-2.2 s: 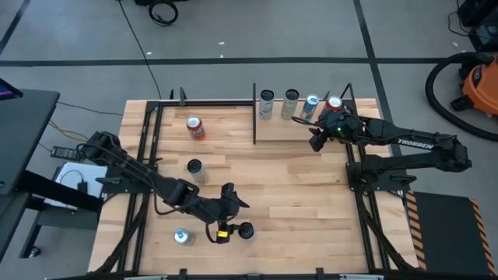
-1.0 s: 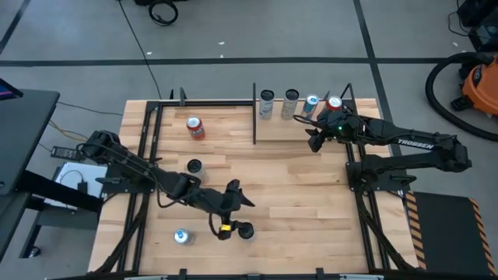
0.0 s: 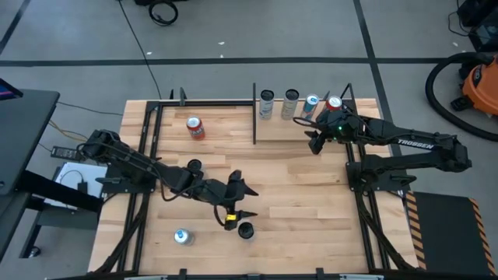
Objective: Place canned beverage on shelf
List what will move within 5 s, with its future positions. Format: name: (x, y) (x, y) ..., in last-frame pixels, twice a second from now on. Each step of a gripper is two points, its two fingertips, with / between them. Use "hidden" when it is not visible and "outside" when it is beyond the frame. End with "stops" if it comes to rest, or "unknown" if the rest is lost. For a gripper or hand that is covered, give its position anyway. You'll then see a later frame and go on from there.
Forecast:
white can with black lid: (246, 232) (246, 232) (246, 232) (246, 232) (246, 232) (246, 232) (246, 232) (246, 232) (246, 233) (248, 228) (254, 193)
robot's left gripper: (258, 196)/(257, 215) (257, 199)/(256, 218) (257, 197)/(258, 215) (260, 193)/(260, 212) (262, 200)/(260, 218) (254, 219)/(250, 238) (250, 220)/(248, 240) (251, 221)/(249, 240) (251, 224)/(250, 242) (252, 220)/(253, 236) (256, 207)/(257, 223)

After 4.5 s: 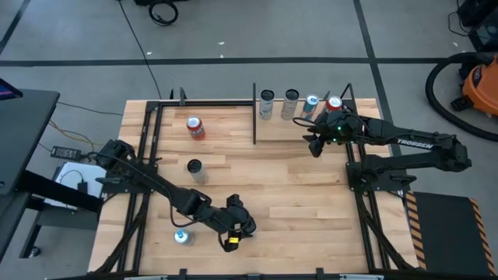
white can with black lid: (248, 228) (254, 193) (259, 158) (263, 136) (265, 131) (267, 126) (268, 123) stops
robot's left gripper: (252, 220)/(253, 236) (256, 207)/(257, 223) (267, 155)/(268, 171) (265, 113)/(268, 126) (270, 114)/(271, 127) stops
robot's right gripper: (303, 137)/(307, 131) (303, 137)/(307, 131) (303, 137)/(307, 131) (302, 137)/(307, 131) (301, 137)/(306, 131) (300, 137)/(305, 131) (299, 138)/(304, 132) (299, 138)/(304, 132) (299, 138)/(304, 132) (299, 138)/(304, 132) (285, 125)/(289, 118)

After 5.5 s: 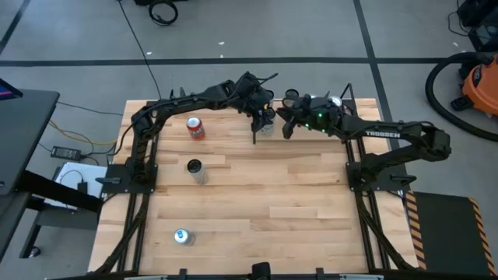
robot's left gripper: (270, 112)/(272, 123) (270, 112)/(272, 123) (270, 111)/(272, 123) (270, 111)/(272, 123) (269, 110)/(272, 122) (269, 110)/(272, 122) (269, 109)/(272, 120) (270, 109)/(273, 122) (270, 109)/(273, 121) (268, 104)/(271, 117) (262, 101)/(265, 114)
robot's right gripper: (276, 111)/(277, 109) (269, 114)/(270, 113) (267, 114)/(267, 114) (269, 114)/(269, 113) (263, 114)/(263, 114) stops

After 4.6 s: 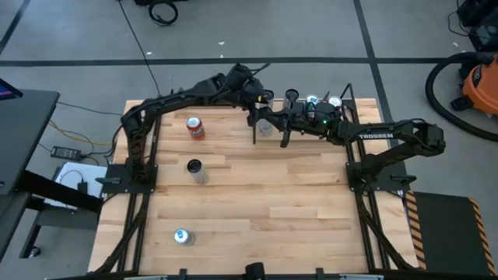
robot's left gripper: (267, 103)/(270, 116) (260, 99)/(263, 112) (246, 99)/(249, 113) (242, 110)/(244, 124) (235, 111)/(237, 126) (232, 111)/(234, 126) (228, 107)/(231, 122) (210, 113)/(214, 127) (204, 132)/(207, 148) (191, 141)/(197, 155) (185, 149)/(191, 161)
robot's right gripper: (263, 115)/(263, 115) (263, 115)/(263, 115) (263, 113)/(263, 113) (264, 111)/(264, 110) (261, 123)/(261, 120) (261, 138)/(260, 130) (262, 126)/(262, 117) (264, 125)/(263, 117) (263, 142)/(260, 134) (262, 146)/(259, 138) (262, 147)/(259, 138)

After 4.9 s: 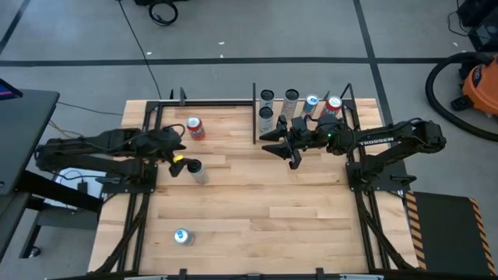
silver can with black lid: (198, 172) (198, 172) (198, 172) (198, 172) (198, 172) (198, 171) (199, 171) (201, 171) (202, 172) (210, 175) (226, 179)
robot's left gripper: (186, 148)/(193, 160) (180, 155)/(185, 168) (178, 156)/(183, 170) (179, 162)/(185, 175) (184, 163)/(191, 177) (185, 162)/(193, 175) (191, 163)/(199, 177) (197, 164)/(205, 178) (201, 165)/(208, 178) (213, 170)/(218, 182) (228, 171)/(232, 184)
robot's right gripper: (262, 147)/(259, 138) (262, 147)/(259, 139) (261, 148)/(259, 140) (261, 149)/(259, 140) (261, 149)/(259, 140) (262, 152)/(259, 143) (262, 153)/(259, 144) (262, 153)/(259, 144) (262, 153)/(259, 144) (261, 157)/(258, 147) (256, 170)/(254, 161)

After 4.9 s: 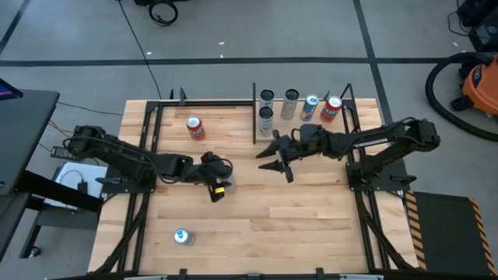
silver can with black lid: (226, 179) (227, 179) (228, 179) (229, 179) (229, 179) (230, 178) (231, 176) (232, 175) (233, 174) (239, 172) (251, 165)
robot's left gripper: (228, 171)/(231, 184) (229, 171)/(233, 184) (230, 170)/(233, 184) (230, 170)/(233, 183) (230, 170)/(233, 183) (230, 169)/(233, 182) (233, 169)/(236, 182) (239, 167)/(241, 182) (239, 167)/(242, 181) (242, 167)/(244, 183) (245, 164)/(247, 181)
robot's right gripper: (258, 167)/(256, 158) (249, 174)/(247, 165) (250, 177)/(246, 167) (247, 170)/(244, 155) (242, 177)/(239, 162) (234, 182)/(232, 164) (233, 181)/(230, 162) (232, 180)/(230, 162) (233, 180)/(231, 167) (233, 179)/(231, 166) (244, 173)/(242, 158)

